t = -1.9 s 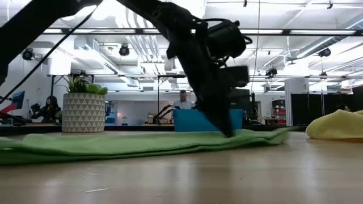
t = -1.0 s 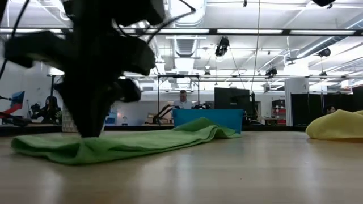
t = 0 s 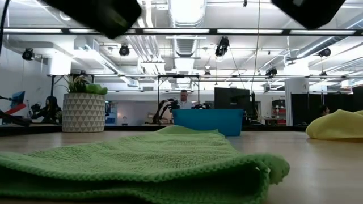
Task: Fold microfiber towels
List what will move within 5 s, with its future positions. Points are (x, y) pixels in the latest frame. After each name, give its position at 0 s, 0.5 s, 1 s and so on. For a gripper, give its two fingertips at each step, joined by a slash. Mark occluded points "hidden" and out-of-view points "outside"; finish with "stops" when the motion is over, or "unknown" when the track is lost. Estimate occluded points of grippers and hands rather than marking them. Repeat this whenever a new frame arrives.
green microfiber towel: (137, 168) (137, 168) (137, 168) (137, 168) (139, 128) (141, 87) (130, 96) (125, 125) (125, 144) (125, 147) (125, 148)
robot's left gripper: (114, 29)/(114, 29) outside (48, 119)/outside (67, 151)/outside (56, 155)/(50, 157) (18, 99)/(17, 99) (18, 102)/outside (10, 113)/outside outside (20, 128)/outside (9, 156)/outside
robot's right gripper: outside (279, 96)/(222, 83) (266, 185)/(224, 144) outside/(228, 189) outside outside outside (171, 47)/(171, 47) (174, 100)/(174, 100) (179, 111)/(179, 111) (182, 114)/(182, 115)

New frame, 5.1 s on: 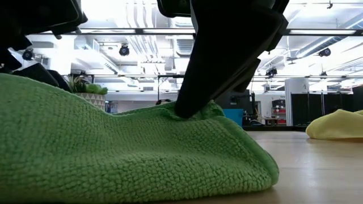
green microfiber towel: (125, 148) (130, 93) (161, 113) (172, 124) (173, 128) (173, 132) (176, 135) (179, 137) (180, 137) (184, 132) (191, 124)
robot's left gripper: (16, 150)/outside (5, 70)/(4, 69) (143, 64)/(143, 64) (154, 92)/(154, 92) (155, 103)/(155, 103) (156, 117)/(156, 117) (151, 115)/(150, 117) (137, 103)/(119, 100) (136, 141)/(117, 143) (130, 157)/(127, 159) (134, 68)/(134, 68)
robot's right gripper: (183, 114)/(183, 115) (199, 44)/(199, 44) (230, 79)/(230, 79) (219, 106)/(219, 106) (207, 103)/(207, 103) (208, 107)/(208, 107) (209, 98)/(212, 101) (205, 82)/(202, 86) (213, 146)/(210, 143) (228, 157)/(226, 154) (239, 85)/(238, 85)

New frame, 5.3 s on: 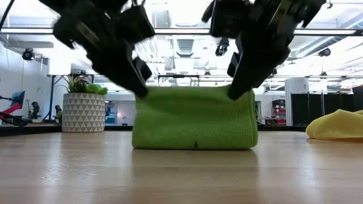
green microfiber towel: (195, 118) (195, 123) (195, 127) (195, 128) (195, 131) (192, 133) (190, 133) (187, 132) (188, 133) stops
robot's left gripper: (146, 93)/(146, 93) (154, 117)/(154, 117) (157, 120)/(156, 119) (156, 122)/(156, 122) (174, 91)/(173, 87) (163, 136)/(160, 137) (169, 112)/(166, 111) (164, 126)/(165, 127) (161, 146)/(162, 146) (161, 147)/(165, 146) (162, 148)/(165, 146)
robot's right gripper: (233, 99)/(232, 99) (227, 117)/(227, 117) (217, 117)/(217, 117) (210, 111)/(213, 114) (194, 98)/(194, 101) (210, 134)/(210, 132) (194, 96)/(197, 102) (190, 93)/(192, 102) (192, 123)/(189, 119) (198, 149)/(191, 135) (200, 155)/(196, 146)

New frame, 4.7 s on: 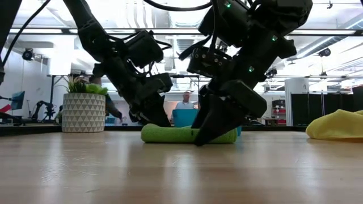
green microfiber towel: (189, 134) (190, 134) (192, 130) (197, 117) (202, 105) (206, 98) (208, 118) hidden hidden hidden hidden
robot's left gripper: (161, 148)/(164, 146) (162, 148)/(165, 146) (164, 138)/(167, 135) (159, 67)/(160, 60) (156, 53)/(157, 45) (165, 74)/(168, 66) (170, 68)/(173, 60) stops
robot's right gripper: (197, 149)/(192, 137) (201, 155)/(199, 149) (196, 136)/(195, 136) (183, 74)/(183, 74) (198, 60)/(198, 60) (206, 88)/(206, 88) (205, 112)/(205, 112) (210, 119)/(209, 119) (212, 107)/(210, 109) (220, 127)/(219, 127) (222, 71)/(224, 76)

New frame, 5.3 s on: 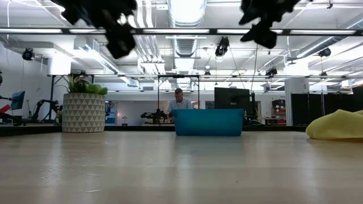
teal microfiber towel: hidden hidden hidden hidden (134, 100) (251, 81) (199, 133) (183, 134) (182, 132) (181, 129) (181, 128)
robot's left gripper: (137, 33)/(129, 15) outside outside outside outside (198, 36)/(198, 36) (117, 117)/(117, 117) (85, 124)/(85, 124) (76, 128)/(76, 128) (108, 75)/(108, 75) (111, 74)/(111, 74)
robot's right gripper: (239, 28)/(240, 42) (261, 13)/(262, 34) outside/(276, 12) outside outside outside outside/(271, 13) (184, 82)/(189, 91) (174, 126)/(175, 126) (189, 88)/(189, 88) (182, 124)/(185, 126)

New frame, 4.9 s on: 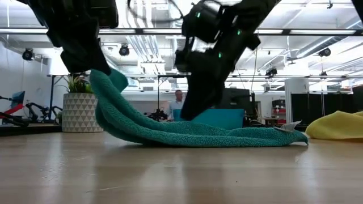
teal microfiber towel: (181, 128) (180, 124) (182, 84) (193, 61) (199, 86) (203, 121) (201, 92) (292, 28) (278, 136) (281, 150) (284, 154)
robot's left gripper: (110, 73)/(110, 73) (111, 75)/(111, 75) (126, 51)/(126, 51) (130, 39)/(130, 39) (138, 43)/(138, 43) (145, 56)/(145, 56) (149, 40)/(149, 40) outside outside (187, 27)/(187, 27) (287, 31)/(287, 31)
robot's right gripper: (182, 115)/(185, 117) (182, 126)/(183, 126) (188, 63)/(188, 63) (206, 24)/(206, 24) (209, 33)/(209, 33) (243, 149)/(243, 149) (217, 73)/(217, 73) outside outside (270, 64)/(270, 64) (261, 104)/(261, 104)

